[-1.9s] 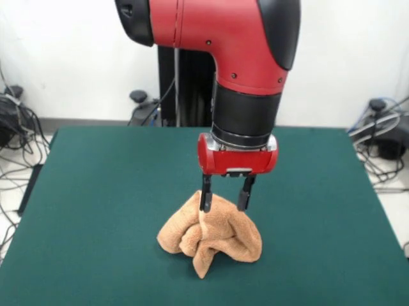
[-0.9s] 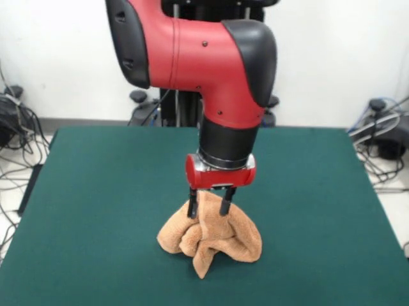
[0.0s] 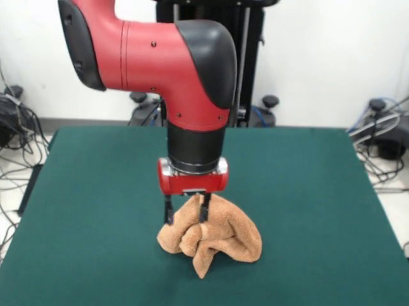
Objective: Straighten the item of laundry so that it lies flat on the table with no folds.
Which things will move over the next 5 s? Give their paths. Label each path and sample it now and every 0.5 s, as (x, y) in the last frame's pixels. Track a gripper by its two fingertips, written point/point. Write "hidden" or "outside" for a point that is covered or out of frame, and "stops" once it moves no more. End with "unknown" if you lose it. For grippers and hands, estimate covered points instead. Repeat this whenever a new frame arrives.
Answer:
gripper: (199, 222)/(175, 225) (235, 234)/(212, 239) (261, 233)/(238, 239) (273, 216)/(251, 224) (261, 212)/(237, 220) (248, 213)/(224, 220) (241, 213)/(218, 220) (236, 214)/(213, 221) (220, 212)/(197, 218) (223, 210)/(201, 216) (227, 210)/(205, 217)

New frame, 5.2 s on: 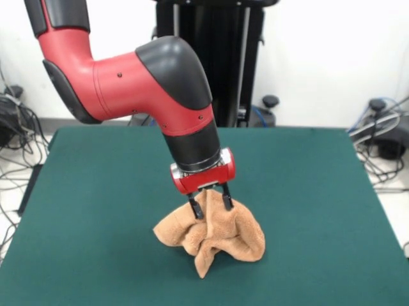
orange towel: (213, 229) (213, 228) (216, 228) (226, 229) (226, 229) (227, 225) (229, 222) (232, 223) (235, 223) (241, 221) (245, 216)
gripper: (228, 210)/(206, 218) (230, 211)/(208, 219) (235, 212)/(214, 221) (248, 213)/(228, 223) (248, 212)/(228, 223) (251, 203)/(231, 214) (257, 202)/(238, 213) (260, 205)/(241, 216) (260, 211)/(253, 215) (264, 211)/(264, 211) (274, 197)/(273, 197)

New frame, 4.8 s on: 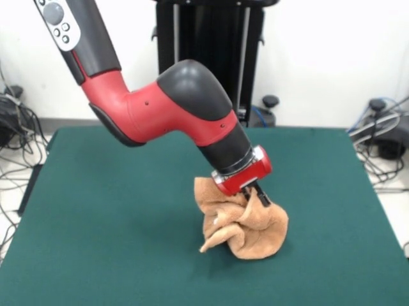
orange towel: (242, 219) (248, 212) (256, 196) (263, 181) (268, 158) (260, 155) (234, 161) (207, 152) (212, 147) (237, 156) (271, 160)
gripper: (265, 209)/(265, 209) (279, 181)/(279, 181) (279, 157)/(279, 157) (280, 143)/(280, 143) (296, 106)/(295, 106) (290, 110)/(290, 110) (267, 118)/(266, 118) (228, 108)/(228, 108) (237, 107)/(237, 107) (270, 112)/(270, 113) (288, 109)/(288, 110)

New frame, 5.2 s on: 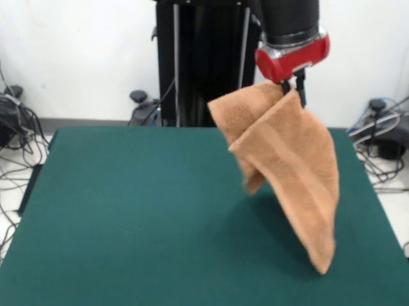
orange towel: (286, 159) (295, 154) (271, 164) (238, 180) (221, 190) (218, 205) (214, 216) (197, 213) (151, 200) (159, 194) (198, 183)
gripper: (300, 108)/(300, 108) (313, 106)/(312, 106) (282, 120)/(282, 120) (238, 135)/(238, 135) (229, 145)/(229, 145) (223, 163)/(223, 163) (223, 183)/(223, 183) (196, 176)/(196, 176) (146, 149)/(146, 149) (160, 148)/(160, 148) (229, 148)/(229, 148)

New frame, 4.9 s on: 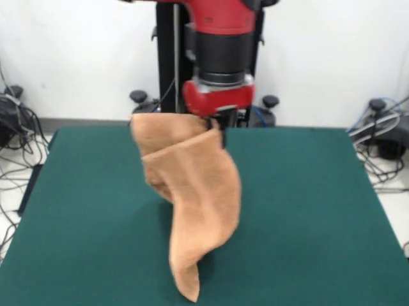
orange towel: (191, 184) (227, 180) (297, 151) (328, 146) (276, 178) (246, 202) (237, 210) (231, 214) (216, 214) (205, 211) (201, 212)
gripper: (212, 149)/(212, 149) (253, 137)/(253, 137) (323, 107)/(323, 107) (386, 84)/(386, 84) (298, 128)/(298, 128) (229, 152)/(229, 152) (216, 161)/(215, 161) (213, 167)/(213, 167) (205, 163)/(205, 163) (199, 156)/(199, 156) (190, 157)/(190, 157)

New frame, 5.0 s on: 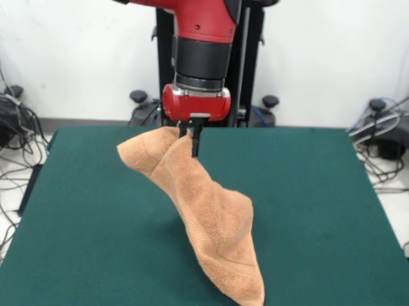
orange towel: (201, 212) (201, 216) (195, 216) (173, 215) (166, 220) (166, 221) (148, 236) stops
gripper: (190, 158)/(190, 158) (186, 165)/(186, 165) (165, 168)/(165, 168) (146, 164)/(146, 164) (148, 163)/(126, 161) (144, 161)/(123, 159) (143, 138)/(119, 134) (112, 76)/(85, 69) (174, 128)/(148, 124) (224, 172)/(202, 172) (209, 195)/(188, 196)

